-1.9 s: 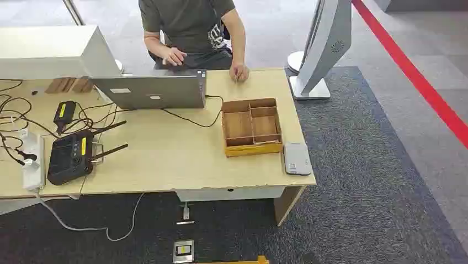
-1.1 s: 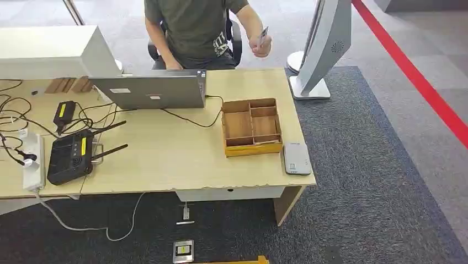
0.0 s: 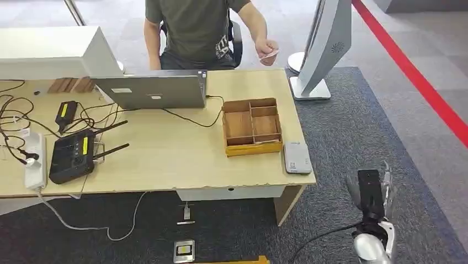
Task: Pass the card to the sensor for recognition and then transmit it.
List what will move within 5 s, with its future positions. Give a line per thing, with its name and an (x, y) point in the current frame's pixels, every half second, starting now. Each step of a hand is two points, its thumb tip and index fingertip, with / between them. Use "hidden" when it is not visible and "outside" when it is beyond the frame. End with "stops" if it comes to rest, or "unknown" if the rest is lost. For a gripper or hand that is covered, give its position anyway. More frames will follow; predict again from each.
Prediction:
white card: (269, 55) (271, 50) (293, 59) (312, 78) (317, 87) (315, 88) (311, 99) (307, 117) (309, 133) (307, 144) (304, 154)
robot hand: (347, 176)/(385, 162) (371, 84)/(420, 37) (337, 89)/(361, 41) (314, 96)/(323, 48) (314, 95)/(318, 65) (316, 94)/(313, 83) (312, 103)/(309, 94) (309, 118)/(304, 110) (310, 135)/(305, 127) (308, 145)/(304, 138) (306, 156)/(301, 149)
human hand on the right: (268, 51)/(276, 50) (268, 47)/(277, 47) (293, 55)/(300, 55) (314, 71)/(319, 71) (319, 81)/(325, 80) (304, 81)/(310, 80) (270, 84)/(276, 85) (248, 87)/(254, 89) stops

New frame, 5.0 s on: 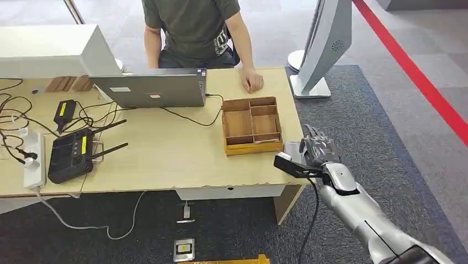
white card: (304, 154) (302, 156) (312, 110) (305, 93) (292, 88) (279, 82) (256, 82) (233, 82) hidden hidden hidden
robot hand: (306, 156)/(301, 149) (303, 159)/(298, 151) (313, 114)/(308, 105) (307, 98)/(302, 90) (295, 92)/(289, 85) (283, 87)/(276, 80) (264, 93)/(267, 70) (246, 99)/(258, 59) (273, 112)/(290, 77) (262, 139)/(276, 97) (270, 146)/(275, 105)
human hand on the right: (247, 89)/(252, 91) (247, 89)/(252, 91) (247, 89)/(252, 91) (252, 85)/(259, 86) (258, 79)/(268, 80) (265, 73)/(277, 74) (246, 73)/(254, 76) (227, 74)/(231, 79) (225, 81)/(229, 90) (226, 77)/(233, 88) (225, 76)/(234, 85)

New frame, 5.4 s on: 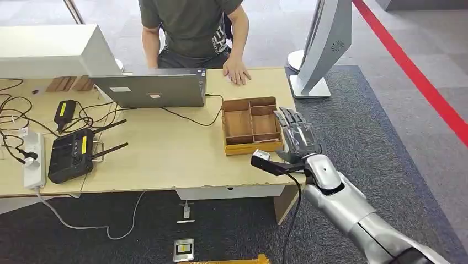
wooden organizer box: (252, 127) (252, 127) (252, 127) (252, 127) (252, 127) (252, 127) (252, 127) (252, 127) (252, 129) (254, 134) (254, 136)
robot hand: (276, 152)/(275, 111) (274, 152)/(271, 113) (274, 155)/(271, 117) (274, 158)/(272, 122) (274, 161)/(272, 125) (275, 161)/(272, 126) (274, 160)/(271, 125) (274, 162)/(270, 127) (274, 162)/(270, 131) (274, 155)/(271, 137) (273, 147)/(270, 136)
human hand on the left: (160, 74)/(156, 82) (160, 74)/(156, 82) (189, 50)/(188, 57) (218, 26)/(221, 34) (220, 29)/(223, 39) (220, 28)/(223, 39) (207, 43)/(207, 50) (194, 56)/(191, 64) (197, 56)/(195, 63) stops

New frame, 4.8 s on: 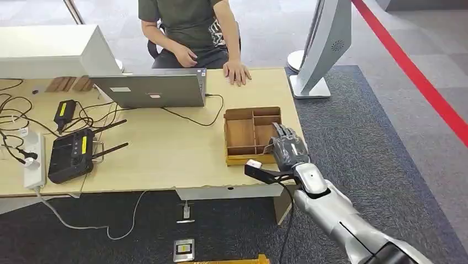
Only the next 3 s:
brown card: (271, 149) (268, 138) (266, 128) (255, 108) (246, 82) (235, 79) (227, 61)
robot hand: (274, 151)/(271, 141) (272, 140)/(268, 129) (270, 129)/(265, 118) (260, 106)/(255, 95) (250, 80)/(244, 70) (238, 87)/(232, 72) (228, 106)/(221, 66)
human hand on the left: (197, 57)/(195, 63) (196, 59)/(193, 66) (195, 62)/(191, 68) (186, 68)/(182, 73) (177, 70)/(173, 76) stops
human hand on the right: (225, 75)/(232, 84) (225, 75)/(232, 83) (225, 75)/(232, 83) (227, 67)/(234, 76) (232, 56)/(242, 60) (234, 62)/(240, 65) (230, 51)/(235, 53)

